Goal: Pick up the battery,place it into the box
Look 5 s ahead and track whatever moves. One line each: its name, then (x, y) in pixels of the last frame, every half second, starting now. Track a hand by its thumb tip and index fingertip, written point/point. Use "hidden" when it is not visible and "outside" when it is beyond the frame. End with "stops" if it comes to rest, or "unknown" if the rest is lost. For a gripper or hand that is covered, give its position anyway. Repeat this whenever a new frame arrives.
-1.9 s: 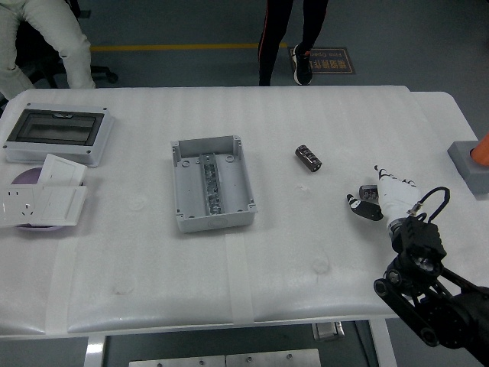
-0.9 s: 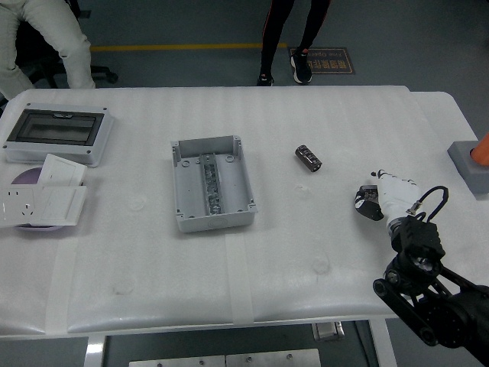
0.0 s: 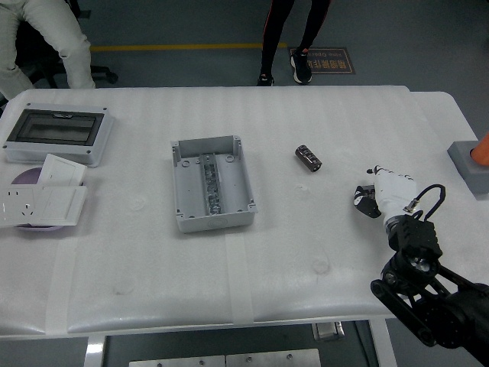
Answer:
dark cylindrical battery: (372, 193) (371, 195) (366, 180) (301, 169) (235, 186) (227, 202) (234, 198) stops
white five-fingered robot hand: (358, 189)/(368, 171) (358, 191)/(365, 180) (353, 177)/(361, 162) (292, 167)/(294, 150) (230, 180)/(230, 152) (214, 179)/(231, 136) (261, 171)/(270, 120) (287, 171)/(281, 127) (294, 172)/(286, 133) (298, 172)/(292, 138) (300, 169)/(297, 144)
gloved human hand on the right: outside outside outside outside outside outside outside outside outside (324, 17)/(322, 26) (336, 30)/(333, 40)

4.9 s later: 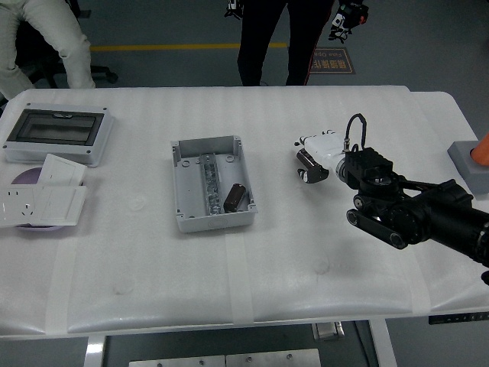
dark cylindrical battery: (309, 161) (309, 163) (309, 165) (309, 167) (304, 161) (259, 146) (213, 173) (214, 180) (210, 172) (210, 173) hidden
white five-fingered robot hand: (299, 170)/(296, 144) (303, 167)/(302, 147) (305, 170)/(303, 150) (305, 172)/(302, 152) (300, 164)/(296, 145) (255, 155)/(245, 134) (209, 180)/(193, 149) (231, 174)/(227, 130) (290, 143)/(312, 95) (377, 116)/(415, 82) (391, 108)/(431, 78)
gloved human hand on the left: (240, 11)/(237, 18) (234, 21)/(230, 32) (238, 50)/(232, 62) (228, 47)/(222, 59) (209, 52)/(203, 63) (199, 57)/(193, 69) (212, 58)/(206, 69) (235, 58)/(229, 71) (242, 74)/(235, 90) (232, 172)/(216, 197) (242, 193)/(230, 210)
gloved human hand on the right: (333, 29)/(331, 39) (346, 36)/(342, 45) (316, 41)/(310, 51) (322, 39)/(319, 49) (303, 46)/(300, 56) (303, 52)/(300, 62) (318, 62)/(313, 72) (338, 69)/(332, 79) (342, 66)/(336, 76) (327, 60)/(320, 70) (324, 54)/(318, 65)

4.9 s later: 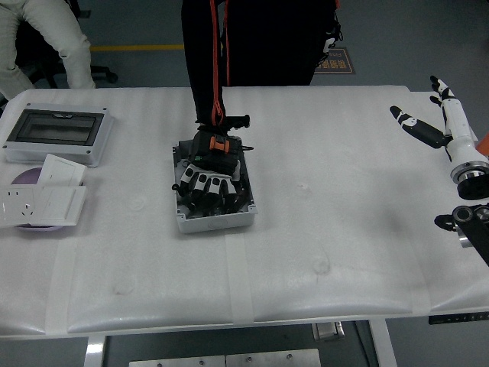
dark cylindrical battery: (238, 200) (236, 198) (263, 170) (342, 164) (386, 182) (393, 196) (392, 192) stops
dark cylindrical battery: hidden hidden hidden (317, 119) (289, 133) (361, 151) (363, 157) stops
white five-fingered robot hand: (391, 108)/(432, 77) (390, 111)/(429, 81) (393, 110)/(432, 82) (395, 111)/(433, 83) (385, 129)/(421, 96) (384, 155)/(419, 121) (376, 180)/(406, 144) (363, 187)/(398, 162) (362, 190)/(396, 165) (367, 175)/(404, 153) (363, 178)/(397, 154)
gloved human hand on the left: (241, 193)/(229, 210) (246, 196)/(235, 210) (269, 165)/(263, 179) (308, 116)/(309, 134) (296, 118)/(291, 139) (317, 73)/(303, 96) (277, 67)/(274, 83) (203, 13)/(195, 23) (228, 26)/(223, 37) (236, 13)/(232, 22) outside
gloved human hand on the right: (323, 54)/(318, 64) (326, 55)/(321, 66) (329, 58)/(323, 69) (332, 58)/(325, 70) (335, 59)/(326, 72) (335, 61)/(326, 73) (338, 62)/(329, 73) (351, 76)/(346, 85) (341, 59)/(336, 67) outside (339, 8)/(335, 15)

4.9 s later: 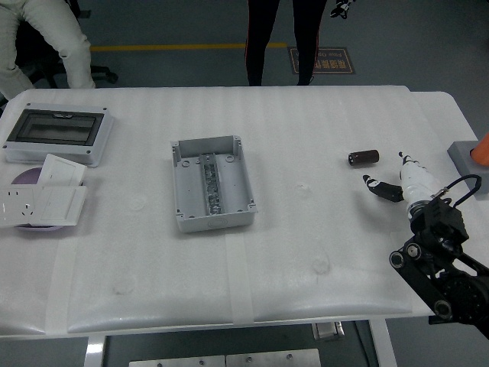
dark cylindrical battery: (392, 191) (392, 191) (392, 191) (392, 191) (392, 191) (392, 191) (392, 192) (392, 194) (363, 174) (280, 155) (221, 171)
white five-fingered robot hand: (364, 177)/(400, 154) (358, 183)/(387, 153) (363, 186)/(390, 154) (376, 185)/(401, 152) (387, 193)/(401, 159) (387, 200)/(391, 166) (386, 200)/(387, 177) (388, 201)/(388, 184) (359, 180)/(358, 163) (277, 163)/(274, 143) (219, 180)/(213, 159)
gloved human hand on the right: (335, 9)/(332, 16) (351, 5)/(348, 11) (352, 5)/(348, 12) (349, 5)/(346, 12) (348, 5)/(344, 13) (346, 5)/(343, 12) (341, 6)/(339, 13) (330, 6)/(330, 14) (274, 13)/(277, 24) (181, 38)/(188, 50) (34, 76)/(42, 88)

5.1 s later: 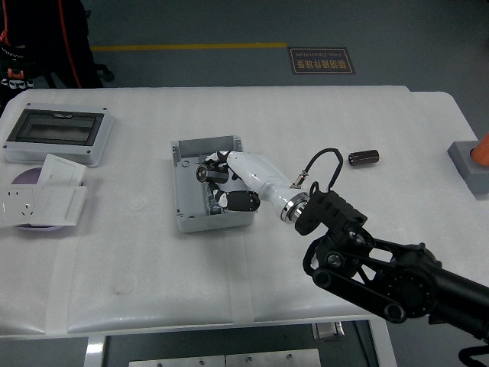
dark cylindrical battery: (212, 174) (198, 208) stops
dark cylindrical battery: (364, 158) (364, 158) (364, 158) (364, 158) (364, 158) (364, 159) (364, 159) (335, 146) (262, 147) (193, 182) (195, 199)
white five-fingered robot hand: (212, 183)/(205, 162) (222, 175)/(219, 142) (336, 138)/(335, 109) (369, 164)/(366, 138) (362, 167)/(358, 145) (364, 168)/(361, 150) (365, 165)/(361, 149) (335, 154)/(331, 136) (263, 157)/(257, 136) (196, 192)/(186, 168) (203, 204)/(189, 179)
gloved human hand on the right: (2, 84)/(11, 96) outside outside outside outside outside (32, 54)/(35, 65) (64, 37)/(69, 49) (80, 33)/(82, 45) (139, 48)/(139, 58) (155, 52)/(154, 63)

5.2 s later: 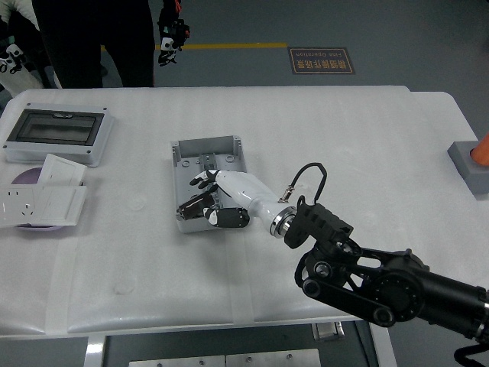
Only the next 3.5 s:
dark cylindrical battery: (196, 206) (232, 191) (240, 187) (240, 187) (240, 187) (229, 174) (215, 157) (200, 153)
white five-fingered robot hand: (206, 209)/(190, 183) (225, 187)/(233, 137) (298, 125)/(320, 78) (393, 78)/(407, 40) (463, 64)/(456, 27) (467, 57)/(450, 23) (458, 53)/(435, 20) (426, 41)/(400, 8)
gloved human hand on the left: (28, 61)/(17, 72) (60, 64)/(52, 76) (93, 77)/(85, 88) (173, 55)/(168, 71) (225, 141)/(216, 161) (231, 156)/(212, 178) (231, 145)/(201, 168) (206, 157)/(196, 185)
gloved human hand on the right: (162, 54)/(160, 64) (180, 39)/(181, 50) (209, 50)/(209, 61) (302, 66)/(298, 77) (323, 66)/(318, 76) (322, 69)/(318, 79) (323, 75)/(319, 85) (325, 74)/(319, 84)

